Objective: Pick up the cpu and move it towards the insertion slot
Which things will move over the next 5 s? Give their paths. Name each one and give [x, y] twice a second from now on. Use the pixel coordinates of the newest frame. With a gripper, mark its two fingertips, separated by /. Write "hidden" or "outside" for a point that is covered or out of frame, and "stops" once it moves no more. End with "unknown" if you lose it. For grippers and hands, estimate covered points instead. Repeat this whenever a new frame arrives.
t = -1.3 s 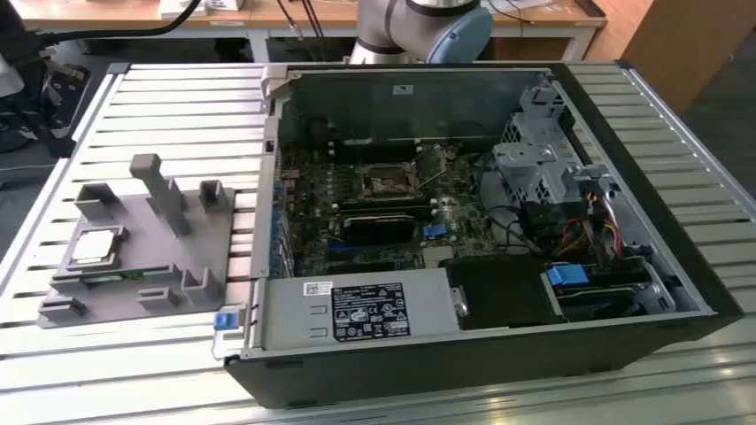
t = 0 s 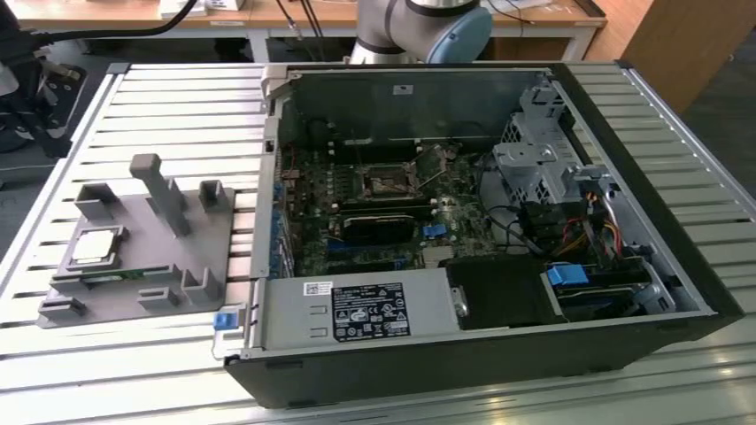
gripper: [59, 150]/[59, 150] [50, 151]/[49, 151] [37, 152]/[37, 152] [40, 157]/[32, 157] [53, 162]/[24, 163] [64, 165]/[17, 167] [72, 169]/[16, 172] [75, 173]/[19, 176] stops

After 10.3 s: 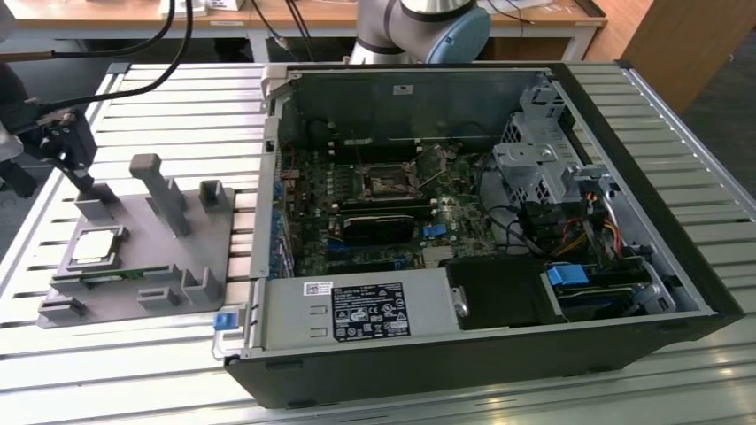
gripper: [84, 187]/[31, 190] [85, 191]/[32, 194] [86, 195]/[34, 198] [87, 197]/[35, 201] [88, 199]/[36, 202] [88, 201]/[37, 204] [89, 203]/[38, 206] [91, 205]/[40, 208] [92, 207]/[41, 210] stops

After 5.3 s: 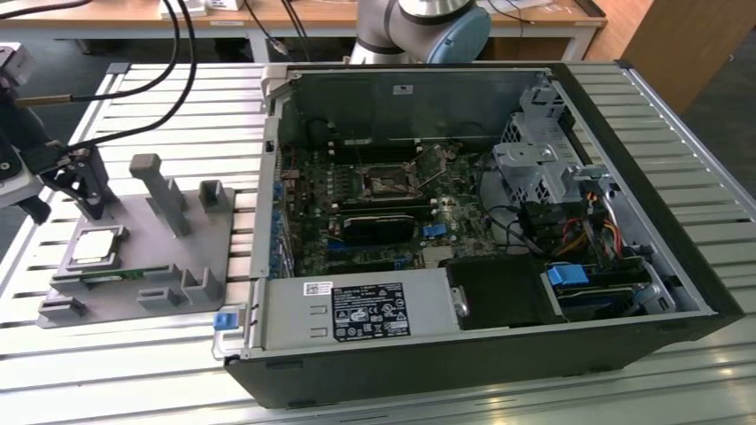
gripper: [96, 213]/[46, 216] [97, 215]/[47, 218] [98, 216]/[49, 220] [99, 219]/[50, 222] [101, 222]/[52, 226] [101, 225]/[53, 229] [102, 227]/[54, 231] [103, 230]/[56, 233] [104, 231]/[57, 234] stops

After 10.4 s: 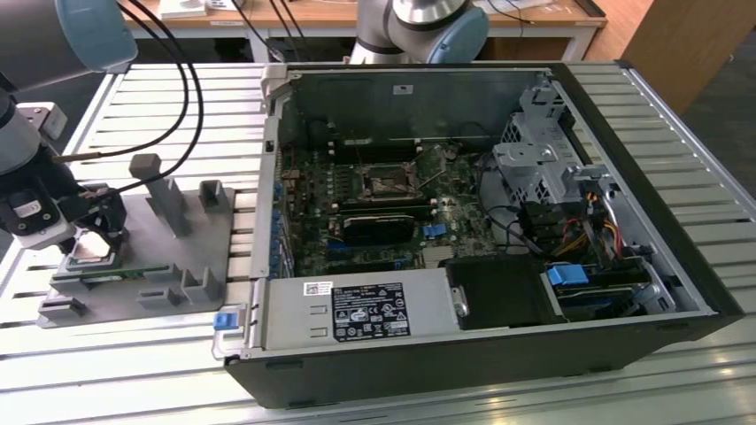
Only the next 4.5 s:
silver square CPU: [93, 244] [93, 244] [93, 244] [92, 244] [90, 241] [87, 238] [86, 237] [84, 236] stops
gripper: [114, 244]/[71, 247] [114, 244]/[72, 247] [112, 245]/[76, 248] [111, 245]/[76, 248] [109, 242]/[73, 245] [107, 240]/[71, 243] [106, 239]/[70, 241] [104, 237]/[68, 240] stops

